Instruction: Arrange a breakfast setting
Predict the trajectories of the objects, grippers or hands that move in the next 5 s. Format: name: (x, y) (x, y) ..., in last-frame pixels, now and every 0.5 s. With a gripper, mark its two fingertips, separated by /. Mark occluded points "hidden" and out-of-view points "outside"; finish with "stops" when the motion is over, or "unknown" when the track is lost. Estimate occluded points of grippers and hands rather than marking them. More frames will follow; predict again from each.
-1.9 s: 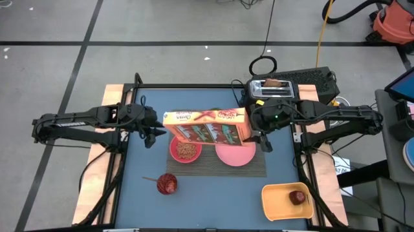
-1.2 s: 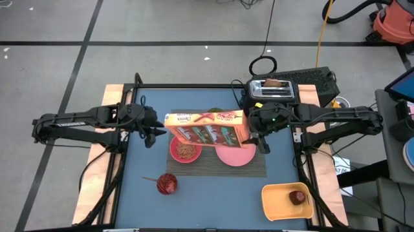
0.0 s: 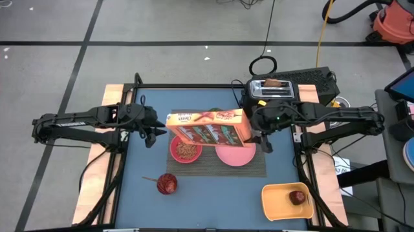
orange cereal box: (210, 128) (210, 126) (211, 128) (210, 128) (211, 129) (212, 128) (211, 128) (208, 126) (217, 118) (240, 102) (253, 87)
robot's left gripper: (165, 126)/(167, 132) (165, 126)/(167, 132) (165, 126)/(167, 132) (165, 126)/(167, 132) (165, 126)/(167, 132) (165, 126)/(167, 132) (165, 126)/(167, 132) (165, 126)/(167, 132) (165, 126)/(167, 132) (172, 120)/(173, 126) (188, 105)/(190, 111)
robot's right gripper: (244, 142)/(242, 132) (243, 141)/(241, 131) (245, 141)/(243, 132) (244, 142)/(242, 133) (245, 144)/(243, 135) (245, 142)/(243, 132) (245, 142)/(243, 133) (243, 140)/(240, 130) (245, 140)/(243, 130) (260, 132)/(258, 120) (261, 125)/(261, 113)

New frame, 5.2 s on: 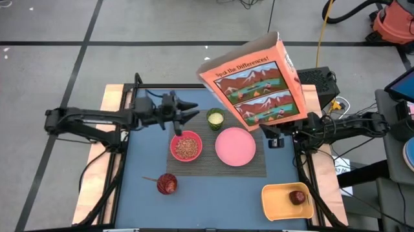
orange cereal box: (256, 82) (254, 83) (252, 83) (250, 84) (248, 86) (247, 86) (244, 87) (241, 88) (239, 88) (238, 86) (238, 84)
robot's left gripper: (198, 105)/(200, 111) (209, 105)/(210, 112) (209, 108)/(209, 115) (208, 107)/(209, 114) (211, 106)/(212, 121) (232, 108)/(233, 125) (241, 107)/(242, 126) (239, 105)/(240, 123) (239, 105)/(240, 120) (239, 108)/(240, 117) (239, 108)/(240, 116)
robot's right gripper: (261, 123)/(261, 111) (260, 123)/(260, 111) (259, 123)/(260, 112) (258, 124)/(258, 112) (257, 124)/(257, 113) (257, 124)/(257, 113) (255, 125)/(255, 113) (252, 125)/(253, 113) (252, 125)/(253, 114) (252, 125)/(252, 114) (249, 130)/(250, 112)

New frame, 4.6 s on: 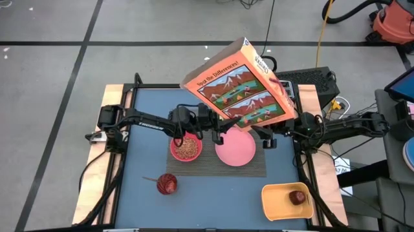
orange cereal box: (238, 86) (237, 84) (235, 74) (212, 57) (177, 36) (145, 33) (138, 45) (149, 69) (150, 81) (150, 88) (150, 90)
robot's left gripper: (239, 108)/(240, 117) (239, 107)/(240, 116) (237, 102)/(238, 110) (223, 87)/(225, 97) (186, 66)/(190, 75) (147, 53)/(154, 60) (141, 69)/(148, 74) (147, 90)/(154, 94) (148, 100)/(154, 103) (148, 106)/(154, 109) (149, 109)/(155, 111)
robot's right gripper: (252, 125)/(253, 113) (248, 132)/(249, 111) stops

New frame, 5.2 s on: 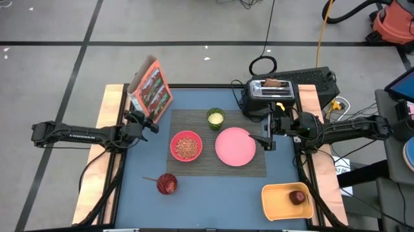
orange cereal box: (151, 90) (151, 91) (152, 92) (152, 92) (152, 92) (152, 93) (151, 93) (151, 92) (152, 93) (158, 97) (170, 108)
robot's left gripper: (149, 109)/(155, 112) (147, 108)/(157, 112) (144, 106)/(158, 112) (142, 105)/(156, 110) (141, 100)/(156, 104) (137, 93)/(152, 98) (131, 90)/(147, 94) (127, 87)/(142, 91) (122, 83)/(136, 87) (112, 75)/(127, 77) (113, 74)/(128, 77)

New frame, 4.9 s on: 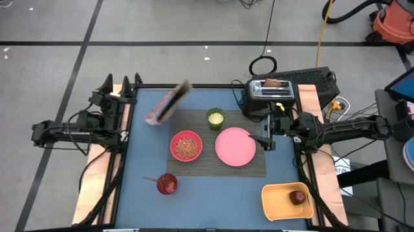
orange cereal box: (168, 104) (180, 121) stops
robot's left gripper: (113, 74)/(128, 77) (116, 74)/(131, 78) (120, 76)/(134, 79) (151, 88)/(160, 96) (163, 94)/(171, 104) stops
robot's right gripper: (249, 134)/(250, 113) (249, 135)/(249, 114) (249, 134)/(249, 114) (245, 109)/(252, 92) (262, 78)/(276, 66) (257, 80)/(269, 69) (267, 83)/(277, 71) (268, 86)/(277, 73) (267, 84)/(275, 74) (269, 82)/(274, 76) (270, 81)/(273, 78)

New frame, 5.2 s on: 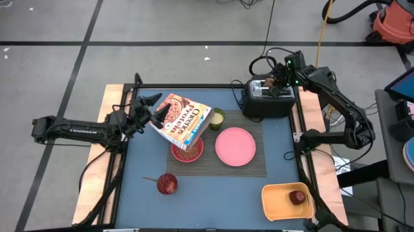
brown toast slice: (270, 86) (270, 86) (270, 83) (272, 79) (268, 83) (261, 100) (250, 123) (242, 138) (243, 142) (242, 144) (240, 146)
robot's right gripper: (270, 81)/(272, 78) (271, 79)/(272, 79) (272, 77)/(272, 76) (277, 71)/(278, 70) (278, 72)/(278, 71) (270, 91)/(270, 91) (255, 116)/(255, 116) (247, 130)/(247, 130) (247, 136)/(247, 136) (246, 137)/(247, 137) (243, 138)/(243, 138)

